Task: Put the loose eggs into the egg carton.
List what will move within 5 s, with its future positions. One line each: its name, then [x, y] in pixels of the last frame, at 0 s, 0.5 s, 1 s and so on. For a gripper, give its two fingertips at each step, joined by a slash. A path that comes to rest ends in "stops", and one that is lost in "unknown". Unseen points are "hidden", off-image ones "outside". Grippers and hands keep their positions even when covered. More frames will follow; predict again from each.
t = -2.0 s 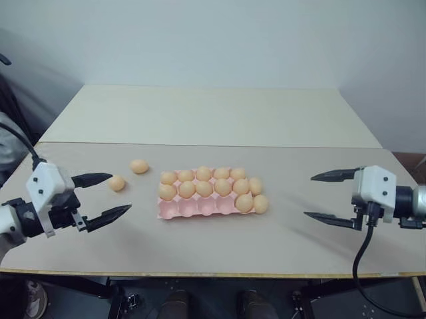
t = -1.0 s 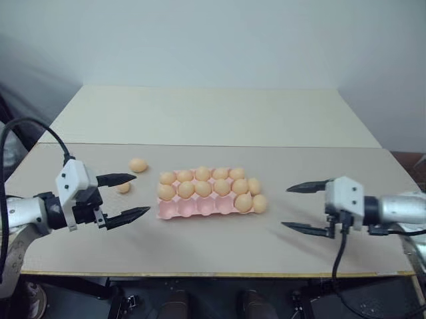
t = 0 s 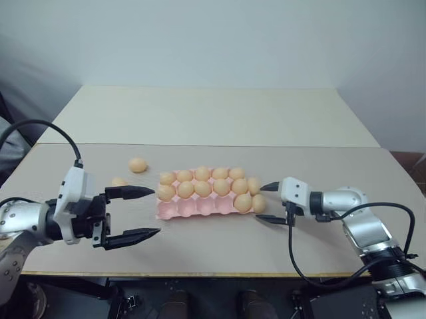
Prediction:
light brown egg: [260, 204] [260, 204] [267, 189] [229, 192] [222, 201] [219, 203] [217, 203] [216, 203] [215, 203] [215, 203] [212, 203]
light brown egg: [254, 186] [254, 186] [250, 186] [249, 185] [251, 185] [249, 185] [247, 184] [247, 184] [246, 185] [246, 185] [268, 175]
light brown egg: [119, 185] [122, 184] [115, 186] [113, 185] [116, 184] [114, 184] [112, 187] [110, 188] [109, 188] [107, 188] [104, 190]
light brown egg: [138, 165] [138, 165] [133, 165] [132, 165] [134, 164] [132, 165] [130, 166] [129, 166] [128, 167] [127, 167] [124, 169]
left gripper: [155, 191]/[160, 229] [153, 193]/[159, 231] [139, 197]/[146, 232] [133, 195]/[142, 230] [136, 193]/[146, 228] [137, 190]/[146, 225] [137, 187]/[146, 222] stops
right gripper: [260, 189]/[256, 216] [257, 195]/[254, 215] [265, 177]/[261, 199] [226, 181]/[223, 203] [237, 179]/[234, 208] [285, 175]/[279, 207] [290, 170]/[282, 200] [269, 171]/[264, 197] [252, 175]/[251, 196] [239, 177]/[241, 194] [262, 165]/[260, 185]

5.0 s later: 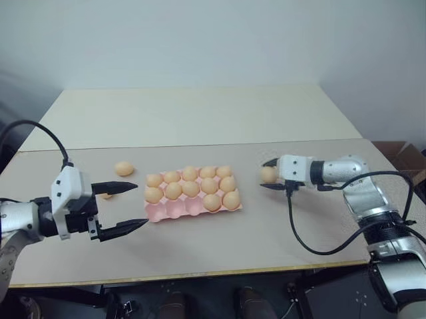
light brown egg: [268, 175] [209, 192] [191, 201] [193, 205] [190, 206] [193, 206] [193, 206] [194, 205] stops
light brown egg: [104, 190] [105, 188] [102, 189] [104, 189] [100, 190] [103, 188] [103, 189] [105, 188] [106, 188] [134, 184] [164, 192]
left gripper: [138, 186]/[148, 219] [136, 194]/[146, 227] [134, 195]/[146, 227] [134, 191]/[145, 223] [78, 197]/[102, 222] [58, 190]/[88, 205] [62, 179]/[94, 187] [87, 177]/[114, 184] [102, 180]/[122, 185] [135, 174]/[150, 185] [170, 182]/[178, 198]
right gripper: [262, 165]/[260, 185] [202, 182]/[200, 203] [192, 179]/[190, 209] [203, 174]/[200, 204] [266, 171]/[264, 203] [271, 172]/[267, 204] [273, 172]/[267, 203] [274, 173]/[267, 204] [276, 173]/[268, 203] [277, 172]/[268, 203] [289, 175]/[278, 206]

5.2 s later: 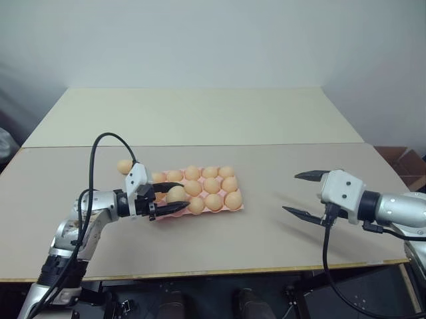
light brown egg: [176, 195] [176, 203] [176, 205] [175, 207] stops
light brown egg: [126, 166] [126, 167] [125, 167] [124, 167] [127, 167] [128, 167] [129, 167] [135, 176] [141, 186] [151, 199] [156, 209]
left gripper: [184, 185]/[190, 203] [149, 184]/[164, 203] [105, 184]/[128, 197] [61, 184]/[91, 191] [81, 172]/[109, 179] [104, 167]/[128, 172] [122, 163]/[142, 167] [134, 170]/[148, 179] [147, 178]/[155, 192] [154, 186]/[163, 205] [154, 189]/[164, 213]

